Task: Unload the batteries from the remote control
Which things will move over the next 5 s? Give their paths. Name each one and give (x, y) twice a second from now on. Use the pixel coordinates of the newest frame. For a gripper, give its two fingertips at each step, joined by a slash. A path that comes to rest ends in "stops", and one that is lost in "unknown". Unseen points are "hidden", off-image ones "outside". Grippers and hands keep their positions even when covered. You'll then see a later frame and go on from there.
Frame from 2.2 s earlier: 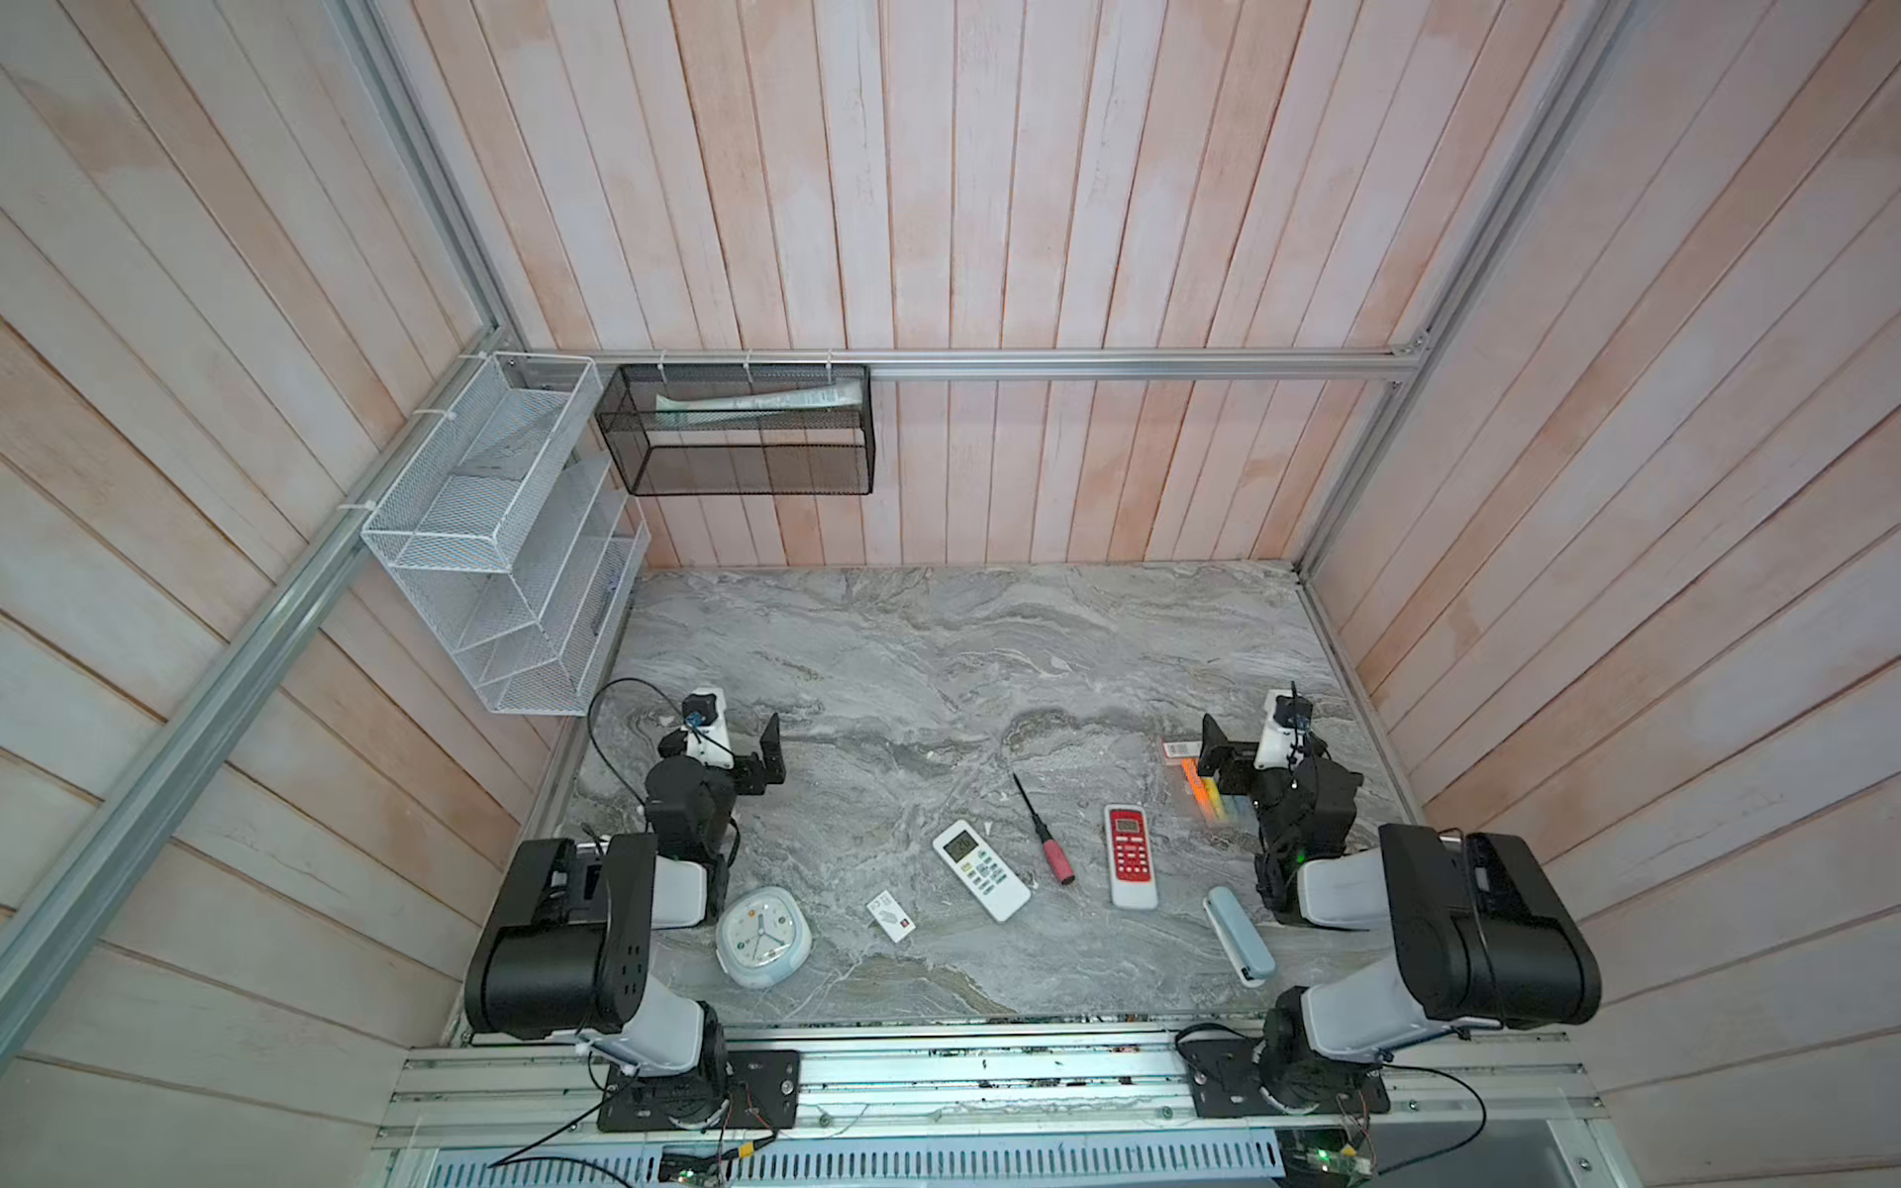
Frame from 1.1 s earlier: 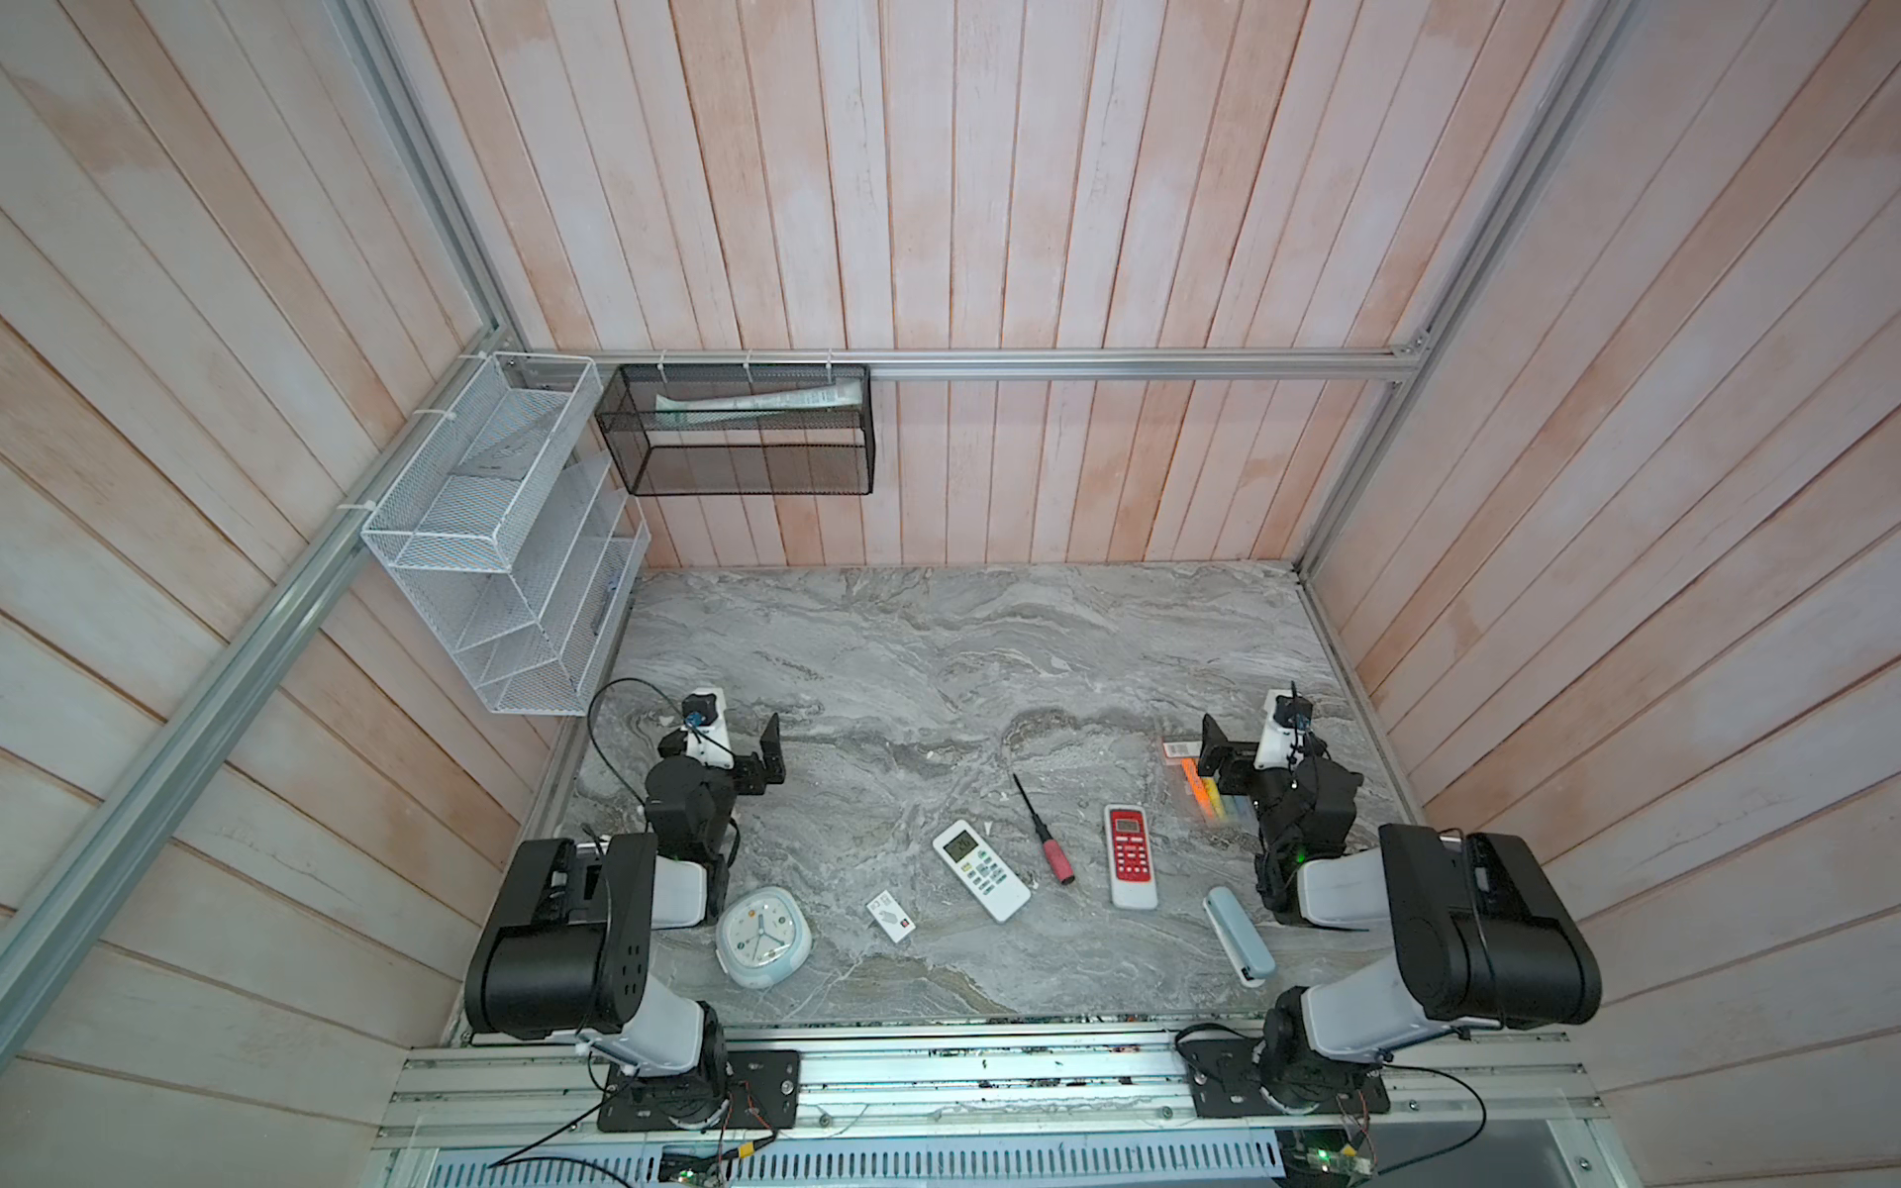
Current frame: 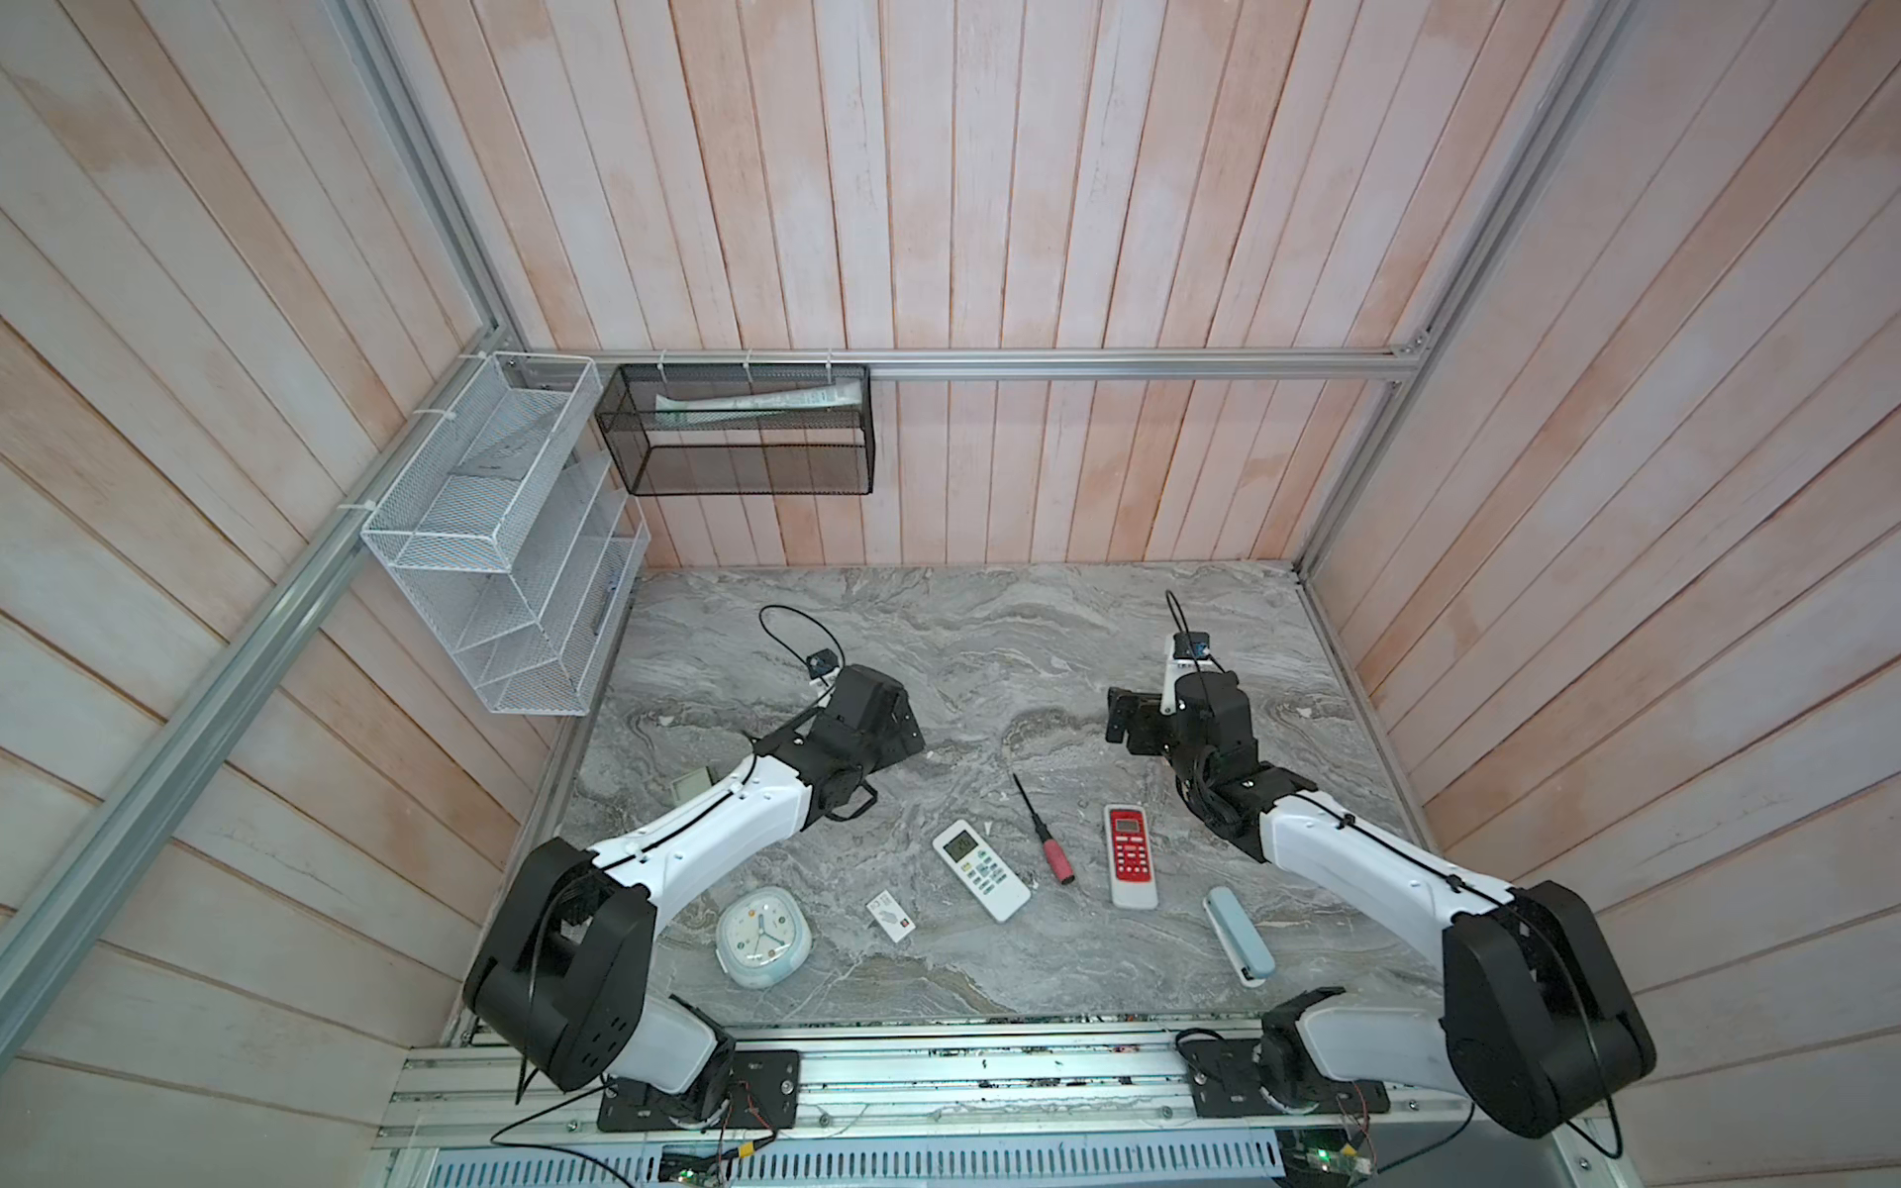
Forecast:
white remote control: (983, 870) (983, 870) (983, 870) (983, 870) (983, 870) (975, 851) (965, 826) (958, 794) (967, 766) stops
left gripper: (882, 754)/(921, 742) (938, 826)/(982, 810) (924, 882)/(977, 849) (936, 893)/(990, 857) (946, 894)/(994, 858) (945, 870)/(989, 838) (942, 840)/(981, 812) (941, 803)/(977, 779) (952, 769)/(986, 747) (956, 749)/(993, 734) (942, 722)/(984, 719)
right gripper: (1108, 692)/(1111, 740) (1110, 721)/(1110, 768) (1120, 740)/(1117, 787) (1122, 735)/(1119, 785) (1128, 734)/(1125, 784) (1103, 747)/(1112, 796) (1071, 764)/(1096, 810) (1033, 782)/(1074, 826) (995, 777)/(1042, 818) (982, 772)/(1019, 804) (977, 773)/(1000, 794)

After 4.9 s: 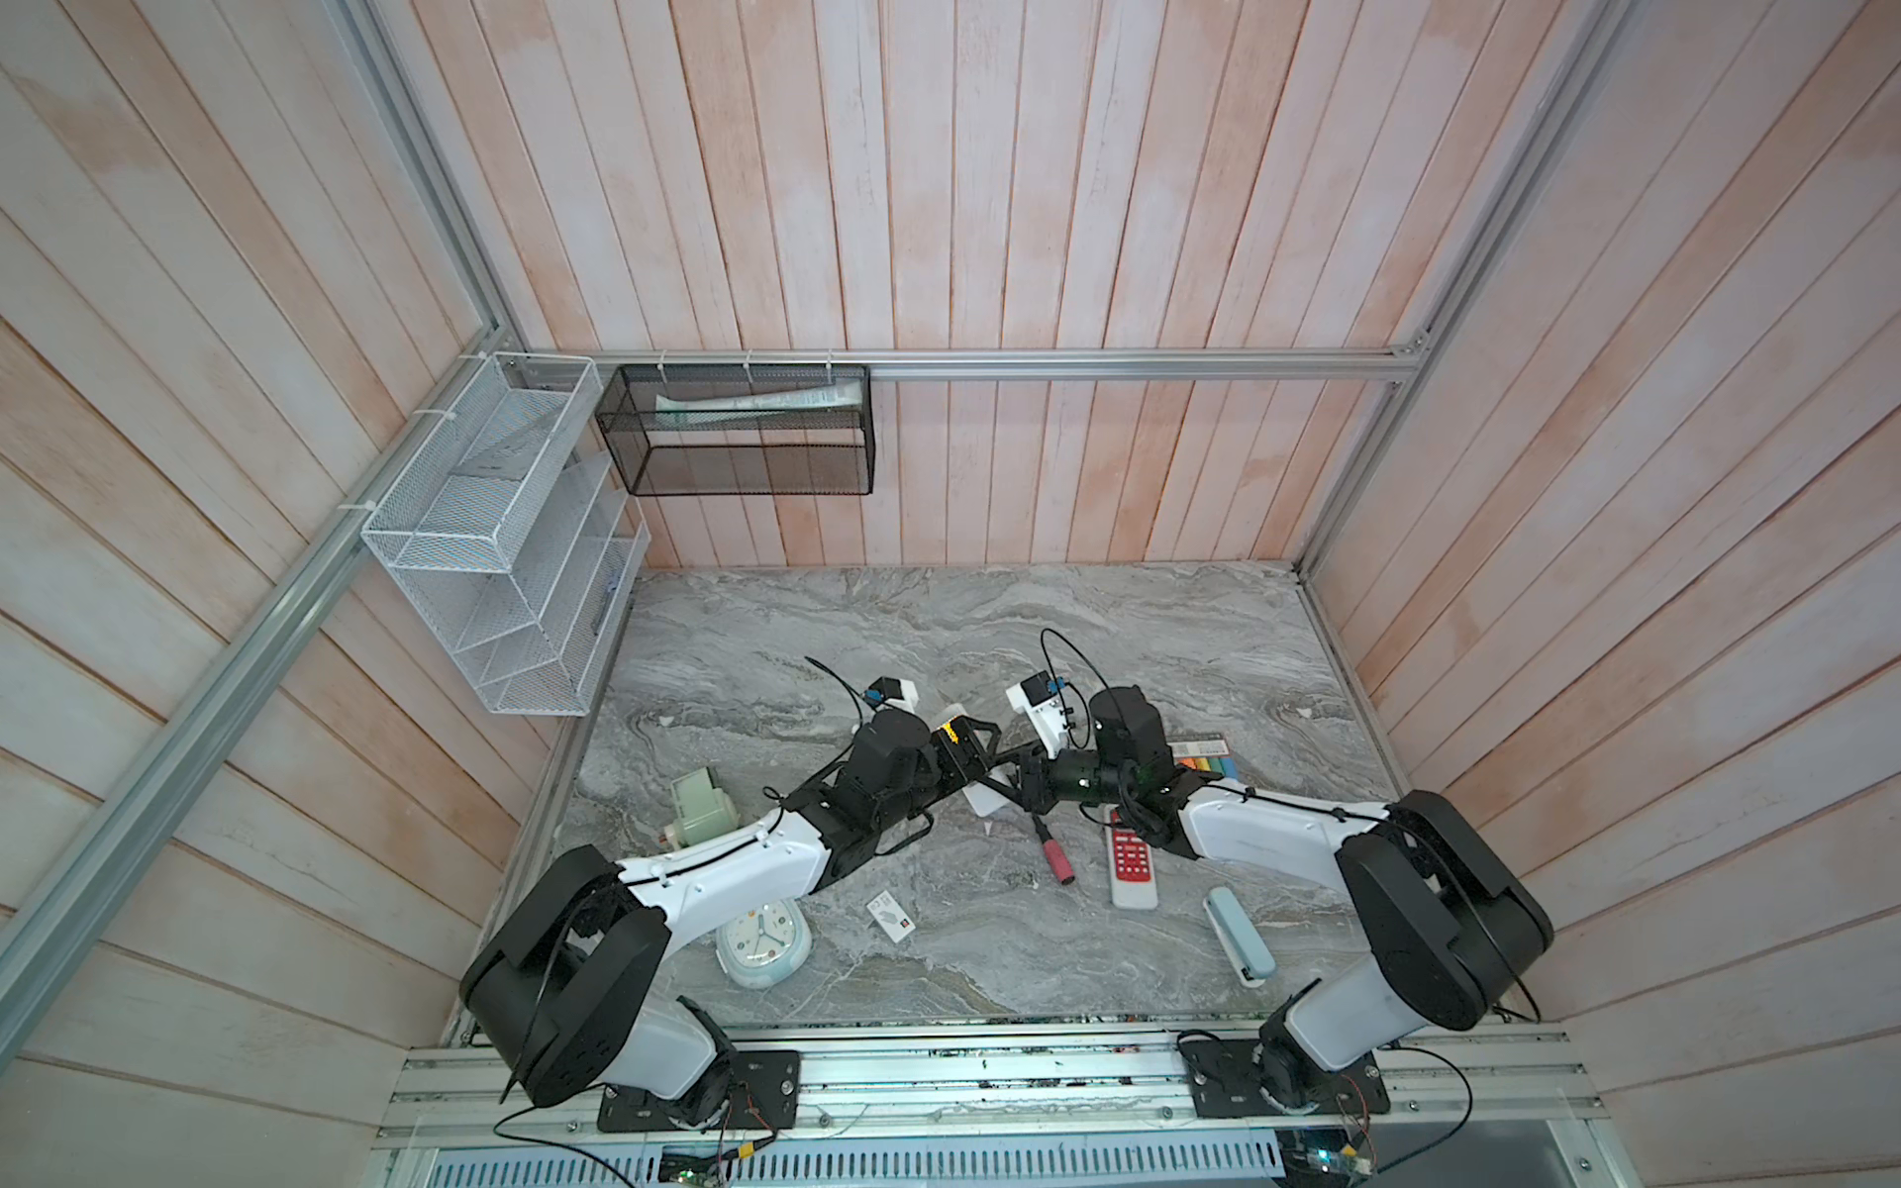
white remote control: (971, 760) (967, 759) (973, 750) (968, 744) (968, 740) (965, 737) (965, 737) (964, 738) (954, 735) (931, 715) (924, 742)
white battery cover: (989, 796) hidden hidden (1004, 762) (1004, 757) (1004, 754) (1003, 754) (1000, 756) (993, 752) (969, 726) (960, 754)
left gripper: (956, 734)/(998, 728) (898, 684)/(939, 694) (892, 674)/(933, 699) (898, 663)/(945, 692) (900, 680)/(947, 707) (931, 701)/(951, 718) (947, 714)/(954, 725) (947, 719)/(954, 728) (942, 715)/(948, 724) (916, 697)/(921, 706) (909, 725)/(912, 734)
right gripper: (980, 772)/(1004, 796) (973, 771)/(990, 787) (989, 753)/(993, 774) (986, 745)/(986, 768) (983, 742)/(983, 763) (983, 740)/(983, 760) (980, 740)/(983, 760) (980, 740)/(983, 760) (990, 732)/(979, 764) (996, 738)/(978, 785) (1010, 738)/(1040, 792)

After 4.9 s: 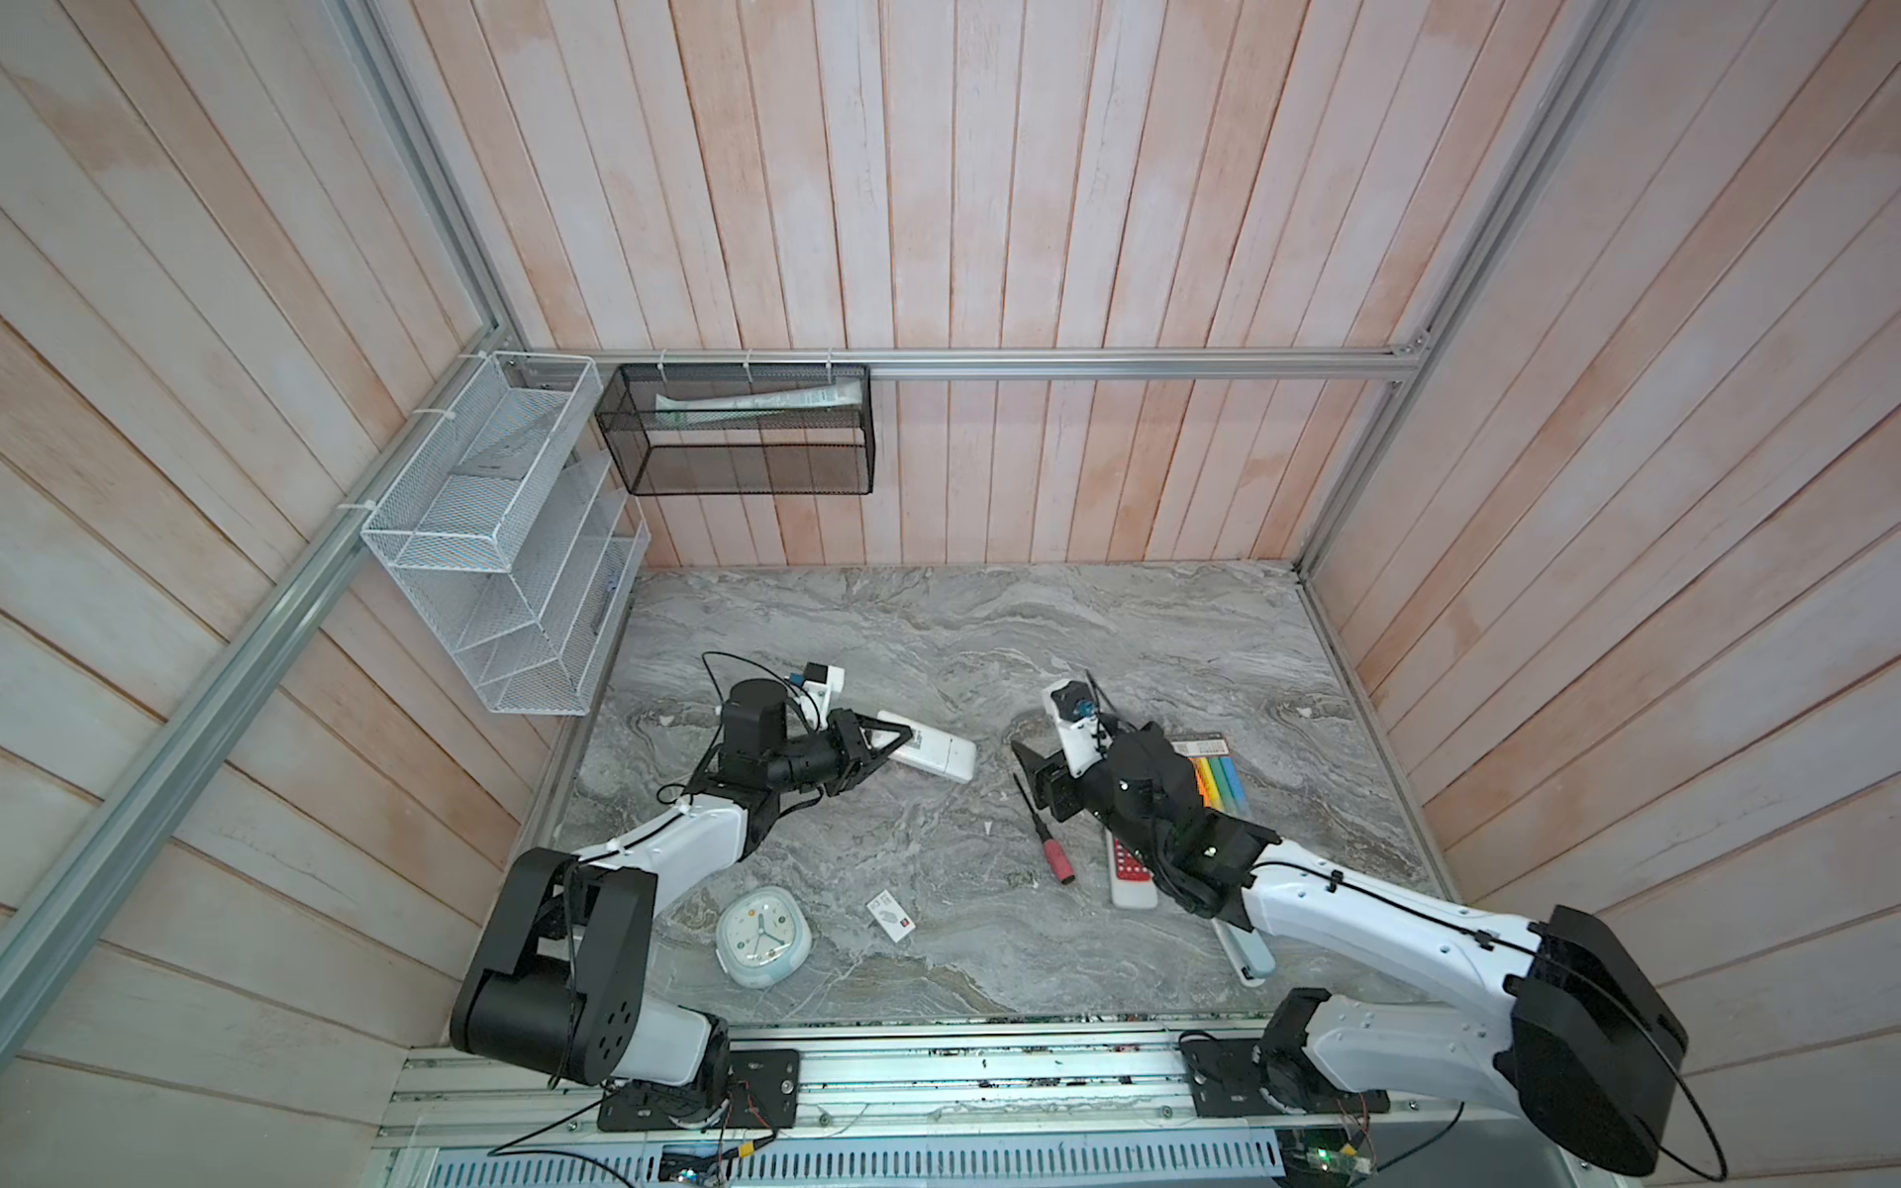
white remote control: (924, 745) (925, 731) (927, 716) stops
white battery cover: (959, 757) (962, 740) (965, 722) stops
left gripper: (909, 728)/(912, 737) (907, 713)/(910, 722) (906, 698)/(909, 707) stops
right gripper: (1013, 742)/(1043, 799) (1000, 720)/(1029, 763) (986, 698)/(1016, 728) (964, 702)/(980, 721) (952, 704)/(959, 714) (953, 702)/(959, 710) (956, 701)/(959, 710) (956, 704)/(962, 713) (969, 704)/(972, 713) stops

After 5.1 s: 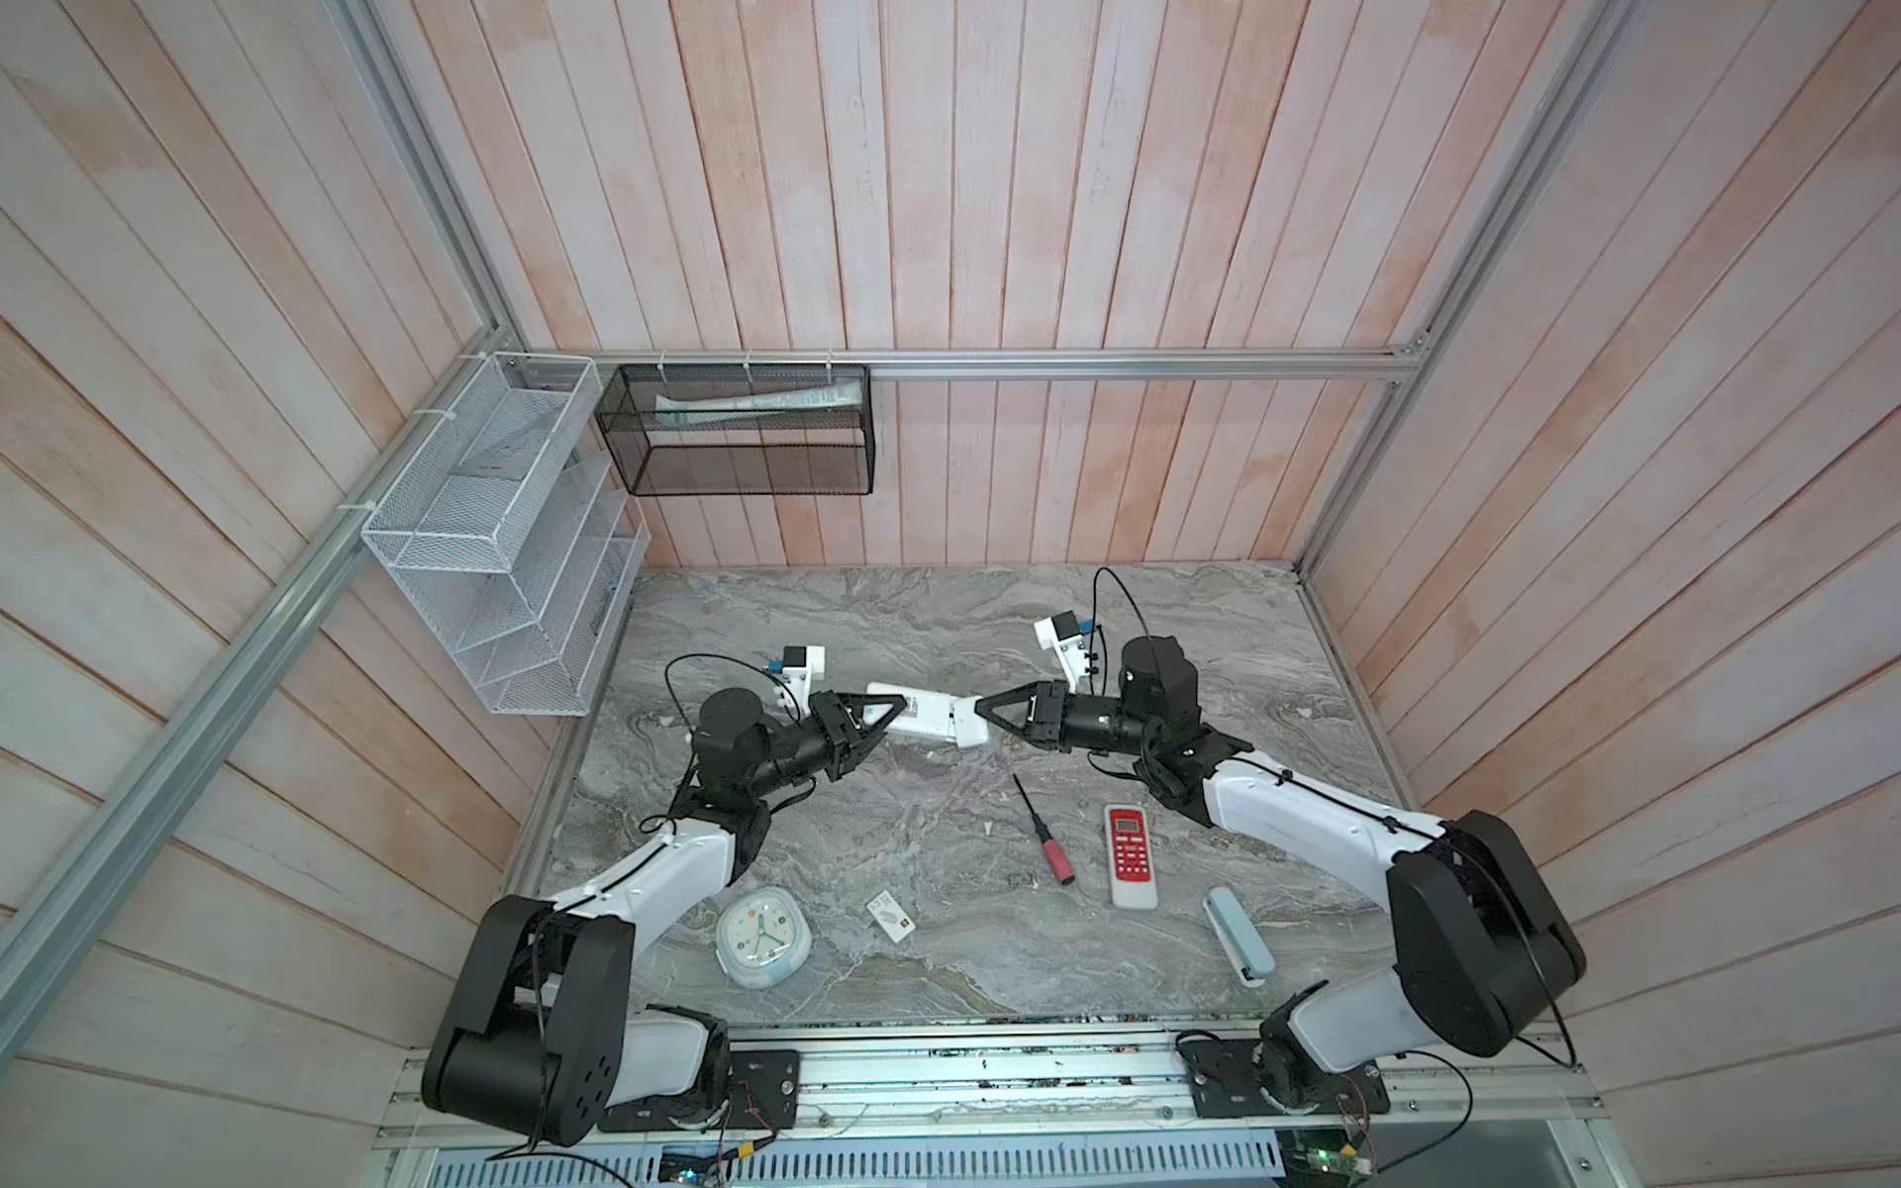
white battery cover: (971, 722) (968, 719) (965, 719) (962, 716) (1007, 698) hidden hidden hidden hidden hidden hidden
right gripper: (974, 704)/(977, 713) (968, 701)/(971, 710) (959, 701)/(962, 710) (960, 695)/(962, 704) (1004, 677)/(1007, 686) (1060, 731)/(1066, 742) (1058, 736)/(1066, 745) (1053, 737)/(1066, 748) (1040, 728)/(1069, 757) (1006, 725)/(1020, 775) (955, 734)/(936, 783)

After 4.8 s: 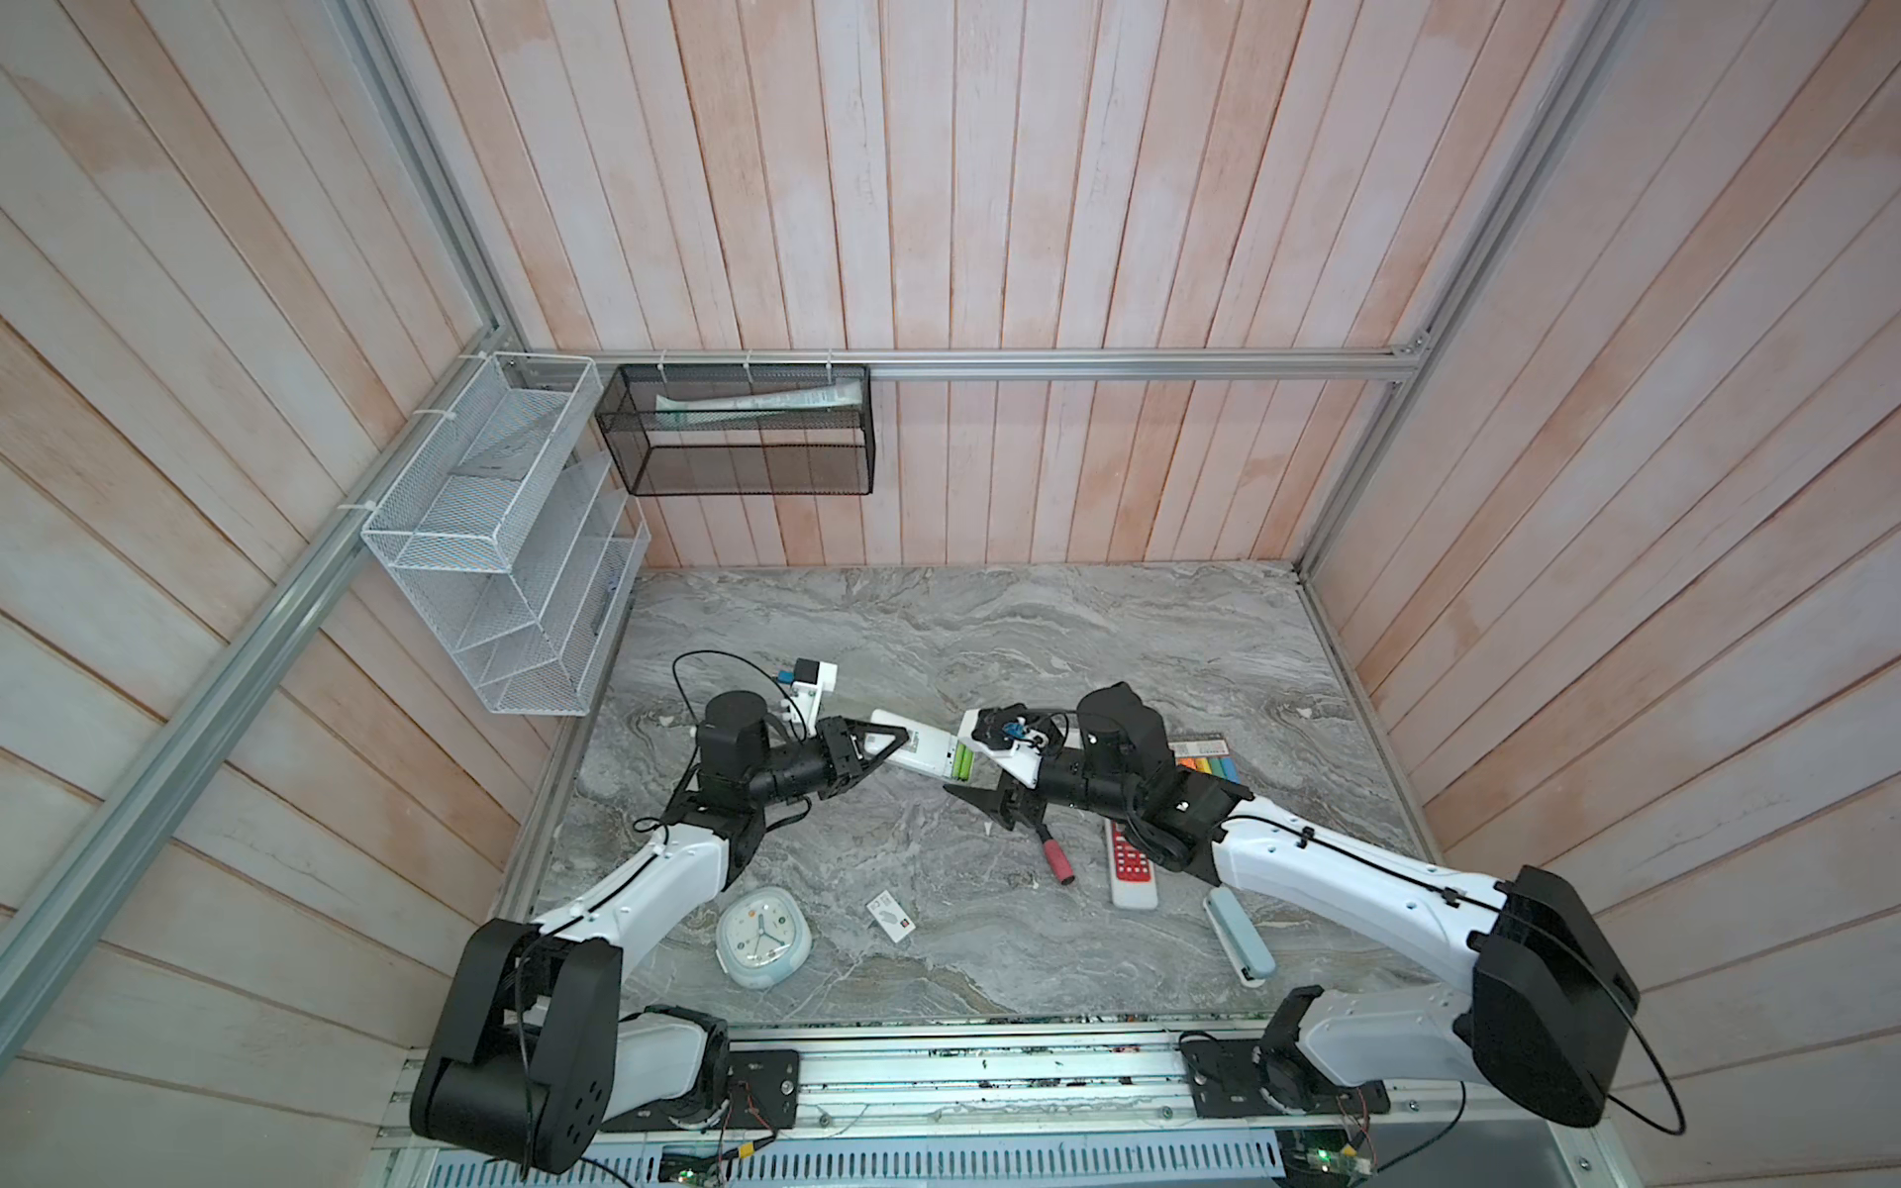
white remote control: (921, 745) (919, 748) (918, 748) (918, 748) (936, 771) (956, 802) (956, 817) stops
left gripper: (906, 728)/(909, 740) (900, 730)/(902, 740) (897, 731)/(898, 740) (892, 723)/(897, 743) (848, 698)/(878, 714) (807, 687)/(857, 693) (805, 701)/(855, 708) stops
right gripper: (968, 734)/(947, 787) (934, 736)/(920, 776) (919, 737)/(907, 772) (918, 737)/(906, 772) (939, 757)/(928, 793) (962, 786)/(953, 824) (961, 798)/(952, 842) (952, 795)/(945, 845) (956, 794)/(952, 846) (970, 796)/(971, 846) (983, 799)/(989, 846)

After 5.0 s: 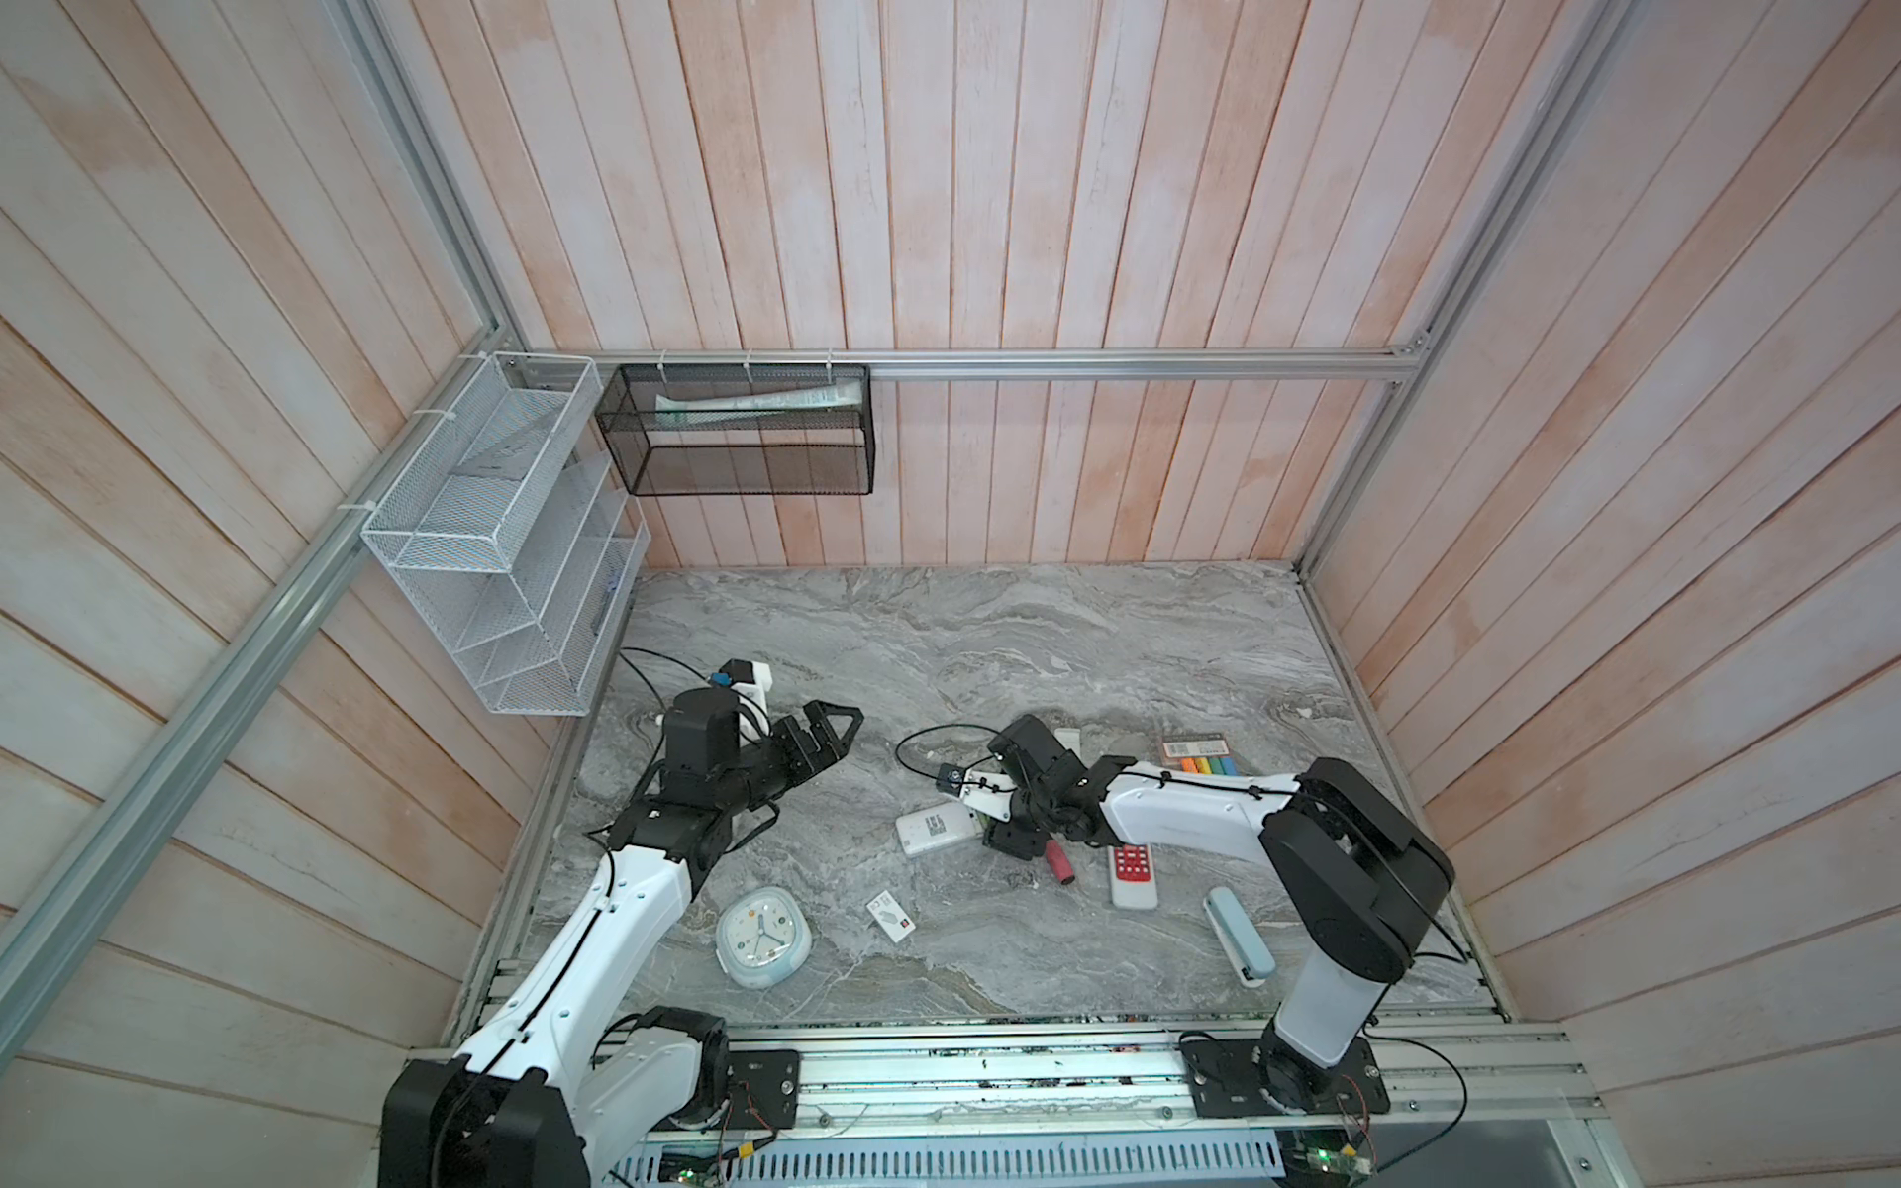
red-handled screwdriver: (1046, 835) (1046, 835) (1046, 835) (1031, 827) (1006, 816) (981, 804) (967, 796) (960, 790) (954, 790) (947, 796) (942, 802)
left gripper: (814, 704)/(864, 713) (823, 707)/(872, 717) (832, 709)/(880, 721) (842, 712)/(890, 723) (849, 716)/(898, 725) (856, 720)/(906, 727) (871, 720)/(912, 725) (891, 717)/(918, 721) (902, 719)/(918, 723) (901, 727)/(911, 734) (900, 734)/(906, 742)
right gripper: (983, 799)/(989, 846) (1015, 816)/(1026, 863) (1046, 833)/(1063, 880) (1038, 837)/(1053, 876) (1020, 831)/(1025, 861) (1002, 825)/(997, 846) (990, 818)/(981, 836) (982, 810)/(973, 828) (977, 801)/(966, 821) (975, 792)/(959, 817) (974, 784)/(954, 814)

